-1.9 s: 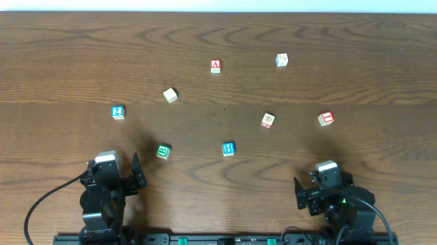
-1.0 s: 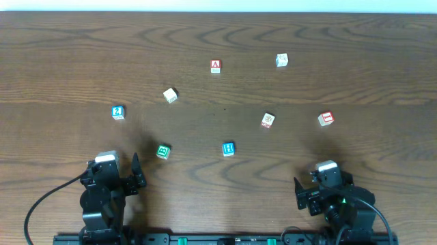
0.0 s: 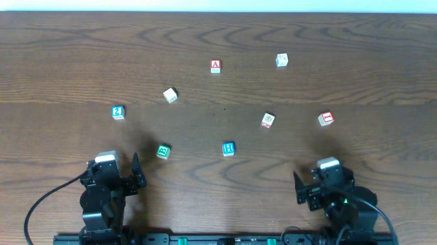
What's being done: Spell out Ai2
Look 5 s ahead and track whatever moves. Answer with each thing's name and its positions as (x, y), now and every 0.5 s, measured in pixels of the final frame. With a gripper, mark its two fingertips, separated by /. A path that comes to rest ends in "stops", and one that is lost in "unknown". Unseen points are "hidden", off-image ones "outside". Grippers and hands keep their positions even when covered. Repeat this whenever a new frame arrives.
red letter I block: (326, 118) (326, 118) (326, 118) (326, 118) (326, 118) (326, 118) (326, 118) (326, 117) (319, 102) hidden hidden
right gripper: (294, 171)/(318, 168) (315, 137)/(338, 141) (336, 102)/(357, 114) (333, 60)/(352, 73) (320, 84)/(338, 108) (321, 102)/(331, 128) (322, 107)/(329, 129) (324, 110)/(329, 124) (317, 97)/(323, 108) (281, 77)/(290, 87) (239, 89)/(250, 92)

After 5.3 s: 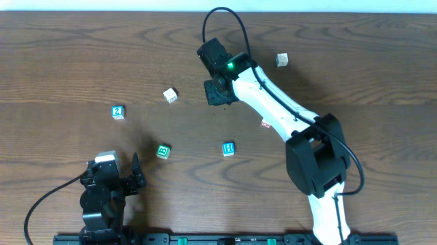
right gripper: (214, 97)/(226, 95) (217, 99)/(230, 98) (222, 101)/(234, 101) (220, 102)/(232, 102) (219, 105)/(232, 105) (219, 106)/(232, 105) (217, 107)/(230, 106) (216, 105)/(231, 105) (211, 90)/(230, 89) (204, 65)/(227, 65) (204, 67)/(226, 66)

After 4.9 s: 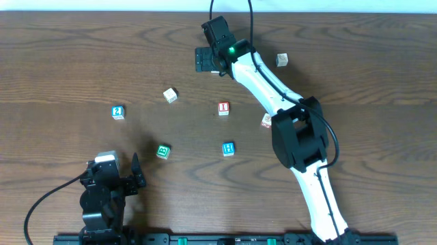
right gripper: (203, 67)/(226, 66) (206, 68)/(225, 67) (210, 67)/(222, 67) (214, 65)/(227, 65) (221, 62)/(234, 61) (229, 58)/(243, 57) (236, 74)/(249, 73) (227, 102)/(239, 101) (207, 104)/(219, 102) (202, 107)/(214, 105) (204, 106)/(216, 104)

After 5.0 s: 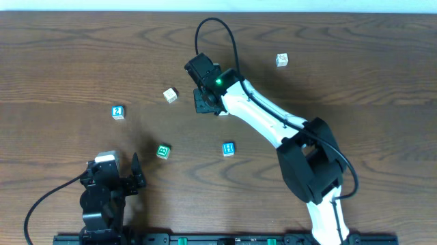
right gripper: (203, 106)/(216, 104) (204, 109)/(217, 107) (203, 112)/(216, 109) (202, 115)/(214, 112) (201, 118)/(212, 115) (207, 122)/(218, 118) (206, 119)/(217, 117) (206, 117)/(216, 115) (206, 116)/(216, 113) (205, 114)/(216, 111) (204, 112)/(215, 109)

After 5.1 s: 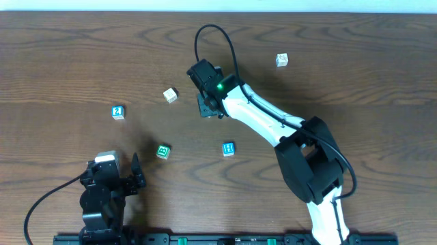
right gripper: (204, 111)/(215, 109) (193, 104)/(204, 101) (192, 110)/(202, 107) (194, 114)/(205, 111) (197, 116)/(207, 113) (200, 118)/(209, 115) (202, 119)/(212, 116) (204, 119)/(213, 115) (206, 120)/(215, 116) (240, 129)/(252, 128) (283, 141)/(298, 142)

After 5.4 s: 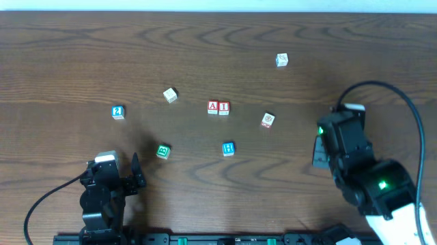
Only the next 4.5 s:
left gripper: (111, 154)/(135, 153) (118, 155)/(142, 153) (127, 155)/(152, 152) (131, 154)/(157, 150) (115, 143)/(143, 137) (102, 124)/(129, 120) (106, 119)/(132, 116) (109, 114)/(135, 112) (111, 113)/(131, 112) (112, 113)/(127, 112)
right gripper: (317, 151)/(335, 154) (314, 155)/(340, 160) (310, 151)/(346, 158) (307, 147)/(352, 157) stops

